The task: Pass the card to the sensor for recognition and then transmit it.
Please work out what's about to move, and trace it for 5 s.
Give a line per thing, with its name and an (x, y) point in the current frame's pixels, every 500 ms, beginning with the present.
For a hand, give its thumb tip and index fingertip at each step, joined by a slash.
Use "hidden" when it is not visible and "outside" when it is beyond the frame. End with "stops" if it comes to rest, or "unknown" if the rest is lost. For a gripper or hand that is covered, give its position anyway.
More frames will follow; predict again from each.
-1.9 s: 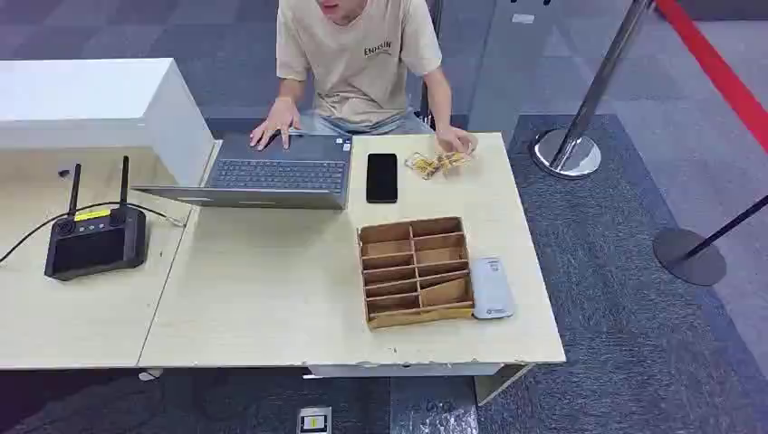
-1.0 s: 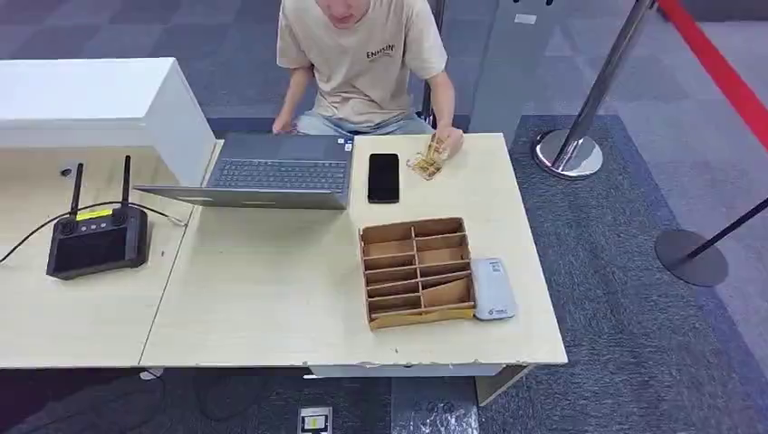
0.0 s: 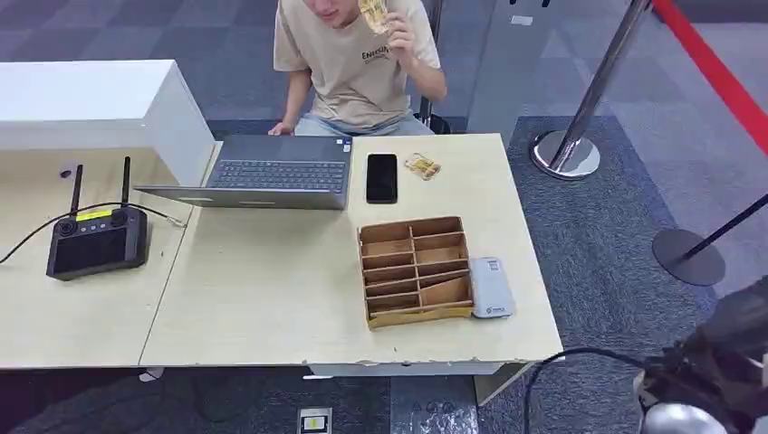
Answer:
yellow printed card: (374, 13) (408, 73) (436, 139) (451, 149) (456, 168) (461, 188) (468, 199) (475, 205) hidden hidden (542, 265)
five-fingered robot hand: (727, 300)/(766, 278) (659, 182)/(696, 65) (549, 155)/(574, 61) (509, 167)/(538, 91) (490, 187)/(517, 113) (472, 208)/(496, 136) (470, 208)/(482, 162) (480, 195)/(474, 189) (490, 204)/(483, 197) (521, 225)/(512, 218) (547, 251)/(540, 245)
human hand on the right: (383, 25)/(385, 16) (412, 82)/(409, 91) (424, 129)/(438, 131) (446, 130)/(459, 134) (451, 148)/(464, 151) (456, 165)/(469, 168) (461, 178)/(473, 179) (466, 188)/(476, 186) (430, 156)/(438, 166) (422, 153)/(431, 168) (422, 153)/(431, 170)

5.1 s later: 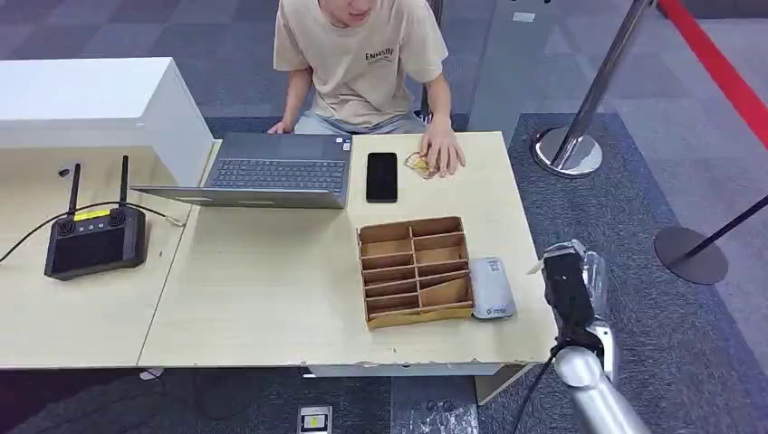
yellow printed card: (542, 265) (534, 276) (515, 282) (496, 289) (498, 291) (500, 294) (533, 255) (546, 240) (560, 191) (530, 102) (486, 123)
five-fingered robot hand: (552, 257)/(546, 251) (541, 269)/(535, 263) (526, 277)/(520, 270) (510, 285)/(505, 277) (512, 287)/(507, 278) (514, 288)/(509, 278) (544, 254)/(540, 246) (558, 239)/(553, 230) (575, 188)/(570, 179) (550, 97)/(540, 89) (499, 122)/(492, 113)
human hand on the right: (422, 153)/(431, 170) (422, 153)/(431, 170) (422, 153)/(431, 170) (422, 153)/(431, 170) (422, 153)/(431, 170) (422, 153)/(431, 170) (422, 153)/(431, 170) (432, 150)/(442, 165) (486, 157)/(481, 177) (511, 126)/(505, 159) (492, 110)/(491, 147)

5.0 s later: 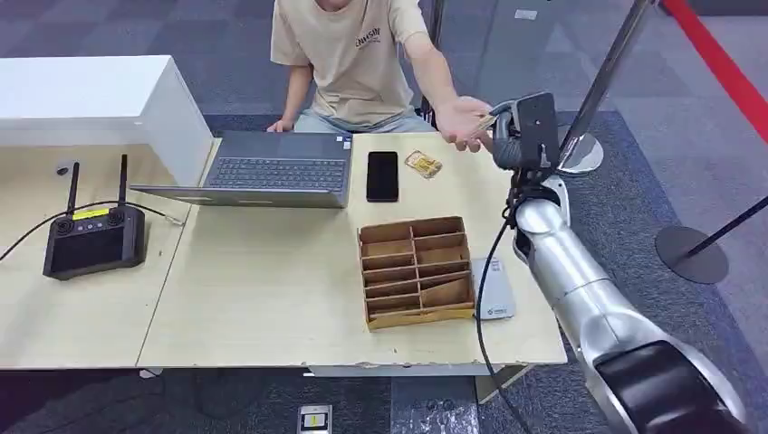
yellow printed card: (486, 123) (466, 139) (447, 154) (436, 159) (436, 160) (446, 208) (442, 269) (442, 270) (442, 270) (442, 270) hidden
five-fingered robot hand: (499, 122)/(492, 113) (507, 167)/(496, 155) (515, 212)/(500, 197) (531, 242)/(503, 214) (489, 270)/(494, 216) (450, 285)/(488, 227) (438, 290)/(482, 230) (430, 296)/(473, 233) (399, 298)/(434, 215) (368, 302)/(390, 203) (366, 313)/(369, 226)
human hand on the right: (492, 110)/(491, 147) (458, 124)/(465, 153) (425, 137)/(439, 158) (414, 147)/(427, 160) (434, 153)/(438, 167) (453, 196)/(458, 211) (440, 243)/(451, 252) (411, 166)/(419, 181) (406, 157)/(418, 171) stops

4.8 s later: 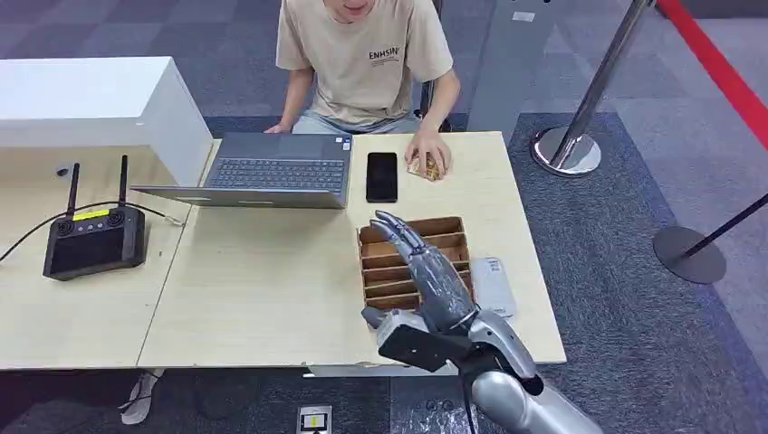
yellow printed card: (425, 168) (421, 167) (416, 165) (419, 158) (415, 161) (415, 160) (415, 155) (411, 147) (407, 139) (415, 143) (426, 154)
five-fingered robot hand: (365, 312)/(371, 222) (367, 315)/(367, 233) (370, 319)/(364, 245) (384, 311)/(367, 241) (410, 298)/(403, 235) (428, 291)/(428, 228) (438, 284)/(440, 227) (440, 276)/(440, 233) (442, 268)/(440, 240) (445, 250)/(440, 236) (451, 224)/(443, 218)
human hand on the right: (408, 162)/(424, 170) (407, 164)/(424, 173) (406, 165)/(424, 175) (417, 153)/(424, 171) (406, 148)/(417, 167) (402, 150)/(412, 165) (401, 149)/(408, 161) (400, 143)/(406, 155) (398, 137)/(403, 149) (413, 138)/(415, 151) (428, 146)/(430, 158)

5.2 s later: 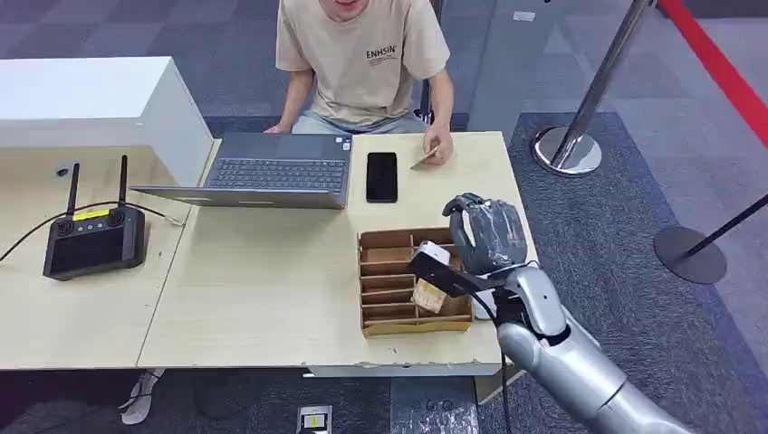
yellow printed card: (426, 156) (425, 153) (442, 179) (441, 217) (448, 268) (448, 272) stops
yellow printed card: hidden (425, 156) (431, 165) (431, 165) (431, 165) (429, 163) (430, 161) (428, 157) (421, 147) (411, 137) (414, 143)
five-fingered robot hand: (455, 215)/(445, 211) (451, 217)/(446, 201) (429, 237)/(464, 169) (443, 226)/(461, 170) (454, 220)/(444, 215) (447, 232)/(445, 215) (436, 251)/(449, 201) (433, 258)/(454, 197) (449, 246)/(446, 242) (447, 250)/(446, 243) (445, 256)/(446, 241)
human hand on the right: (427, 149)/(432, 159) (424, 146)/(425, 158) (439, 169)/(453, 178) (439, 208)/(454, 211) (441, 252)/(453, 253) (423, 196)/(434, 205) (409, 151)/(420, 167) (410, 150)/(420, 164) (403, 135)/(413, 152) (403, 138)/(416, 149) (412, 138)/(417, 154)

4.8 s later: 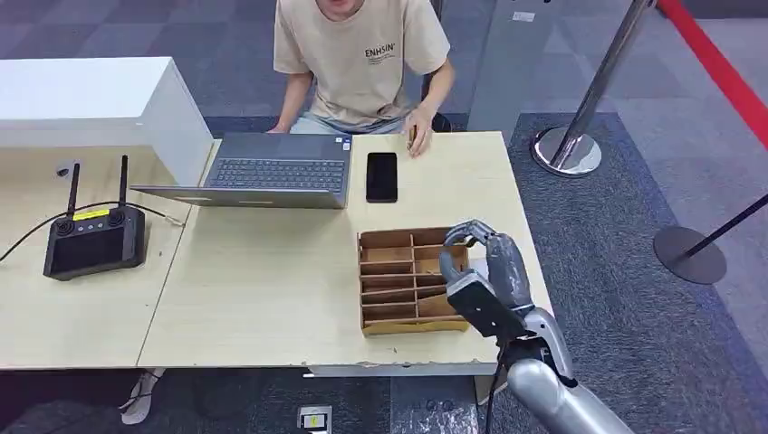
yellow printed card: (449, 275) (449, 275) (449, 275) (449, 275) (449, 275) (449, 275) (449, 275) (449, 275) (449, 274) (445, 260) (441, 219)
yellow printed card: (412, 137) (418, 153) stops
five-fingered robot hand: (445, 252)/(446, 241) (444, 263)/(445, 242) (446, 272)/(450, 243) (447, 278)/(452, 245) (449, 281)/(451, 249) (451, 282)/(452, 253) (454, 281)/(454, 258) (457, 278)/(455, 265) (458, 276)/(456, 269) (458, 264)/(456, 256) (461, 224)/(460, 215)
human hand on the right: (406, 135)/(414, 152) (421, 143)/(422, 157) stops

